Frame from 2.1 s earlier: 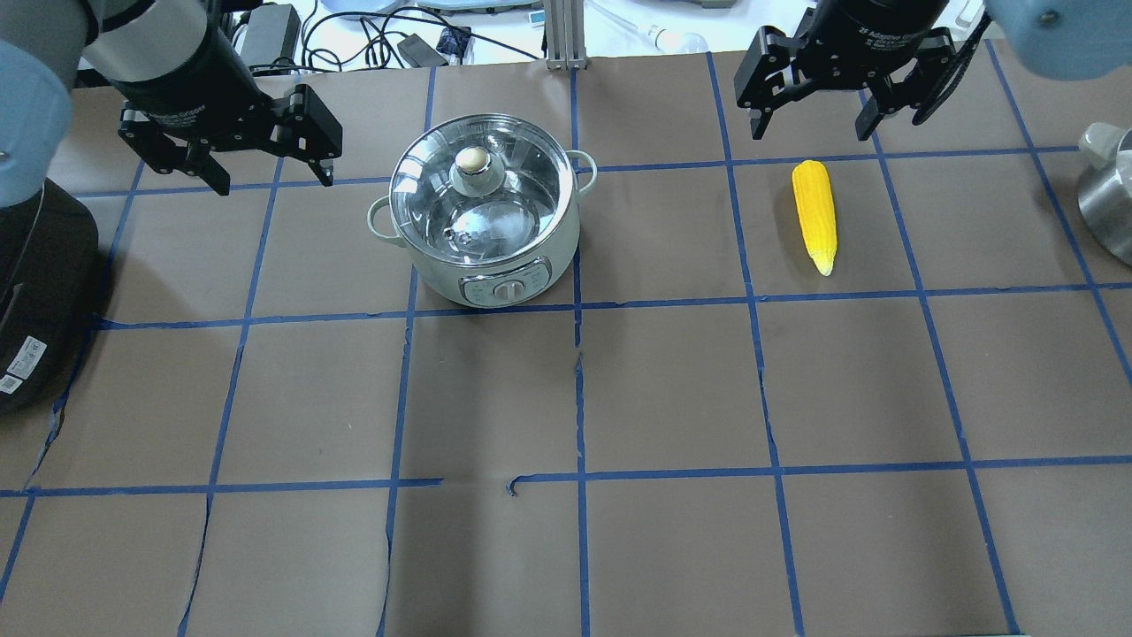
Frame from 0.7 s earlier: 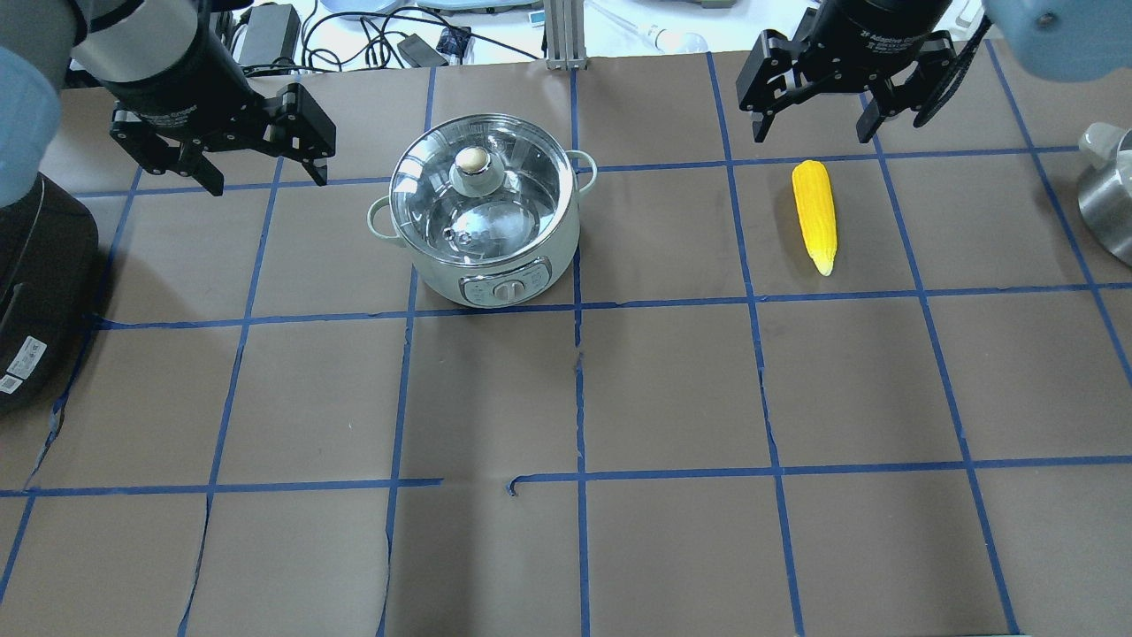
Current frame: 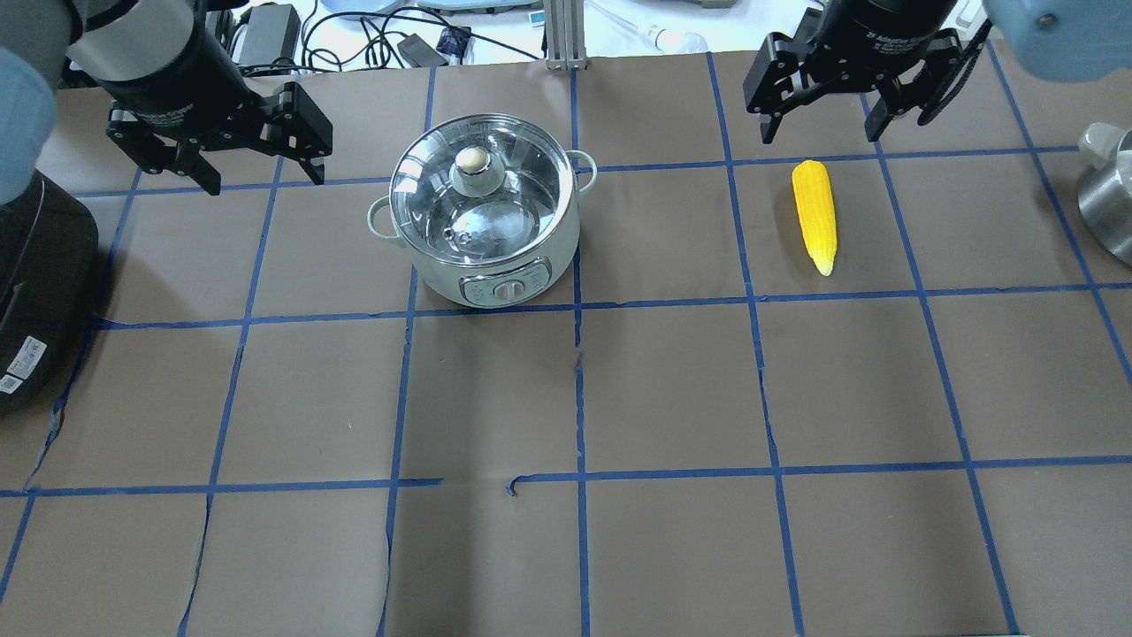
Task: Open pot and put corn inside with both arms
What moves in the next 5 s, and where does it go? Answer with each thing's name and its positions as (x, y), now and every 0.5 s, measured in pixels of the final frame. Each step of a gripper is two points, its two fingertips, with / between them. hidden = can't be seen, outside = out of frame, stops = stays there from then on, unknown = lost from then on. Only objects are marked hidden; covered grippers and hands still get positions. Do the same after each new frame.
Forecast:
robot's left gripper: (222, 187)/(317, 177) (223, 188)/(318, 177) (223, 188)/(318, 177) (223, 188)/(318, 177) (223, 188)/(318, 177) (223, 188)/(318, 177) (223, 188)/(318, 177) (224, 188)/(318, 177) (224, 188)/(319, 177) (228, 185)/(322, 175) (269, 155)/(354, 143)
robot's right gripper: (768, 137)/(863, 135) (771, 136)/(866, 135) (780, 140)/(871, 141) (787, 124)/(877, 121) (801, 113)/(882, 107) (830, 115)/(904, 111) (825, 144)/(893, 141) (812, 172)/(875, 169) (802, 191)/(862, 190) (796, 201)/(855, 201) (794, 213)/(851, 214)

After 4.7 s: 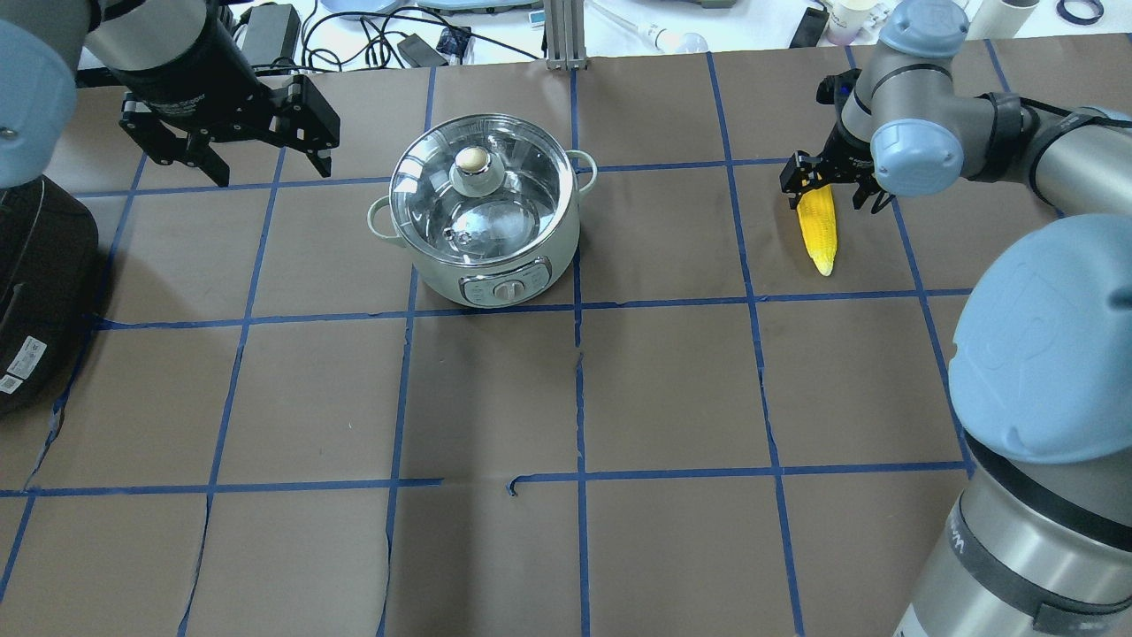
glass pot lid: (481, 188) (481, 188) (481, 188) (481, 188) (482, 185) (465, 165) (366, 162) (276, 208) (250, 265) (251, 288) (255, 293)
yellow corn cob: (815, 216) (815, 216) (817, 200) (818, 181) (807, 166) (788, 151) (710, 156) (590, 164) (496, 172) (472, 193) (475, 203)
robot's left gripper: (232, 178)/(325, 168) (302, 153)/(382, 141) (401, 144)/(471, 132) (434, 158)/(501, 148) (449, 165)/(501, 158) (449, 144)/(485, 139) (334, 118)/(371, 116) (235, 182)/(269, 184) (229, 246)/(260, 250) (227, 267)/(258, 270) (208, 261)/(261, 267)
robot's right gripper: (795, 206)/(854, 206) (797, 214)/(847, 214) (811, 203)/(835, 203) (806, 177)/(827, 176) (793, 163)/(815, 161) (772, 144)/(794, 142) (713, 131)/(737, 129) (571, 154)/(596, 155) (485, 152)/(509, 154) (468, 174)/(491, 176) (462, 183)/(498, 187)

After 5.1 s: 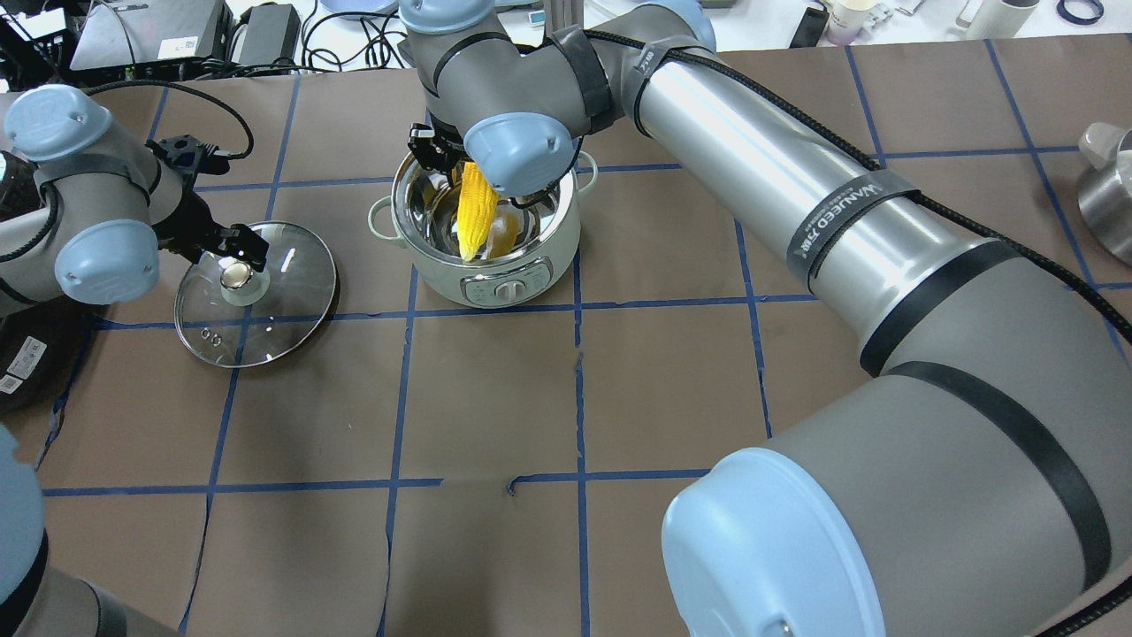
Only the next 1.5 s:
robot's left gripper: (202, 258)/(261, 265) (172, 232)/(238, 240) (154, 164)/(233, 178) (186, 155)/(281, 155)
robot's right gripper: (460, 184)/(502, 189) (446, 167)/(514, 176) (546, 121)/(622, 120) (705, 101)/(790, 91)

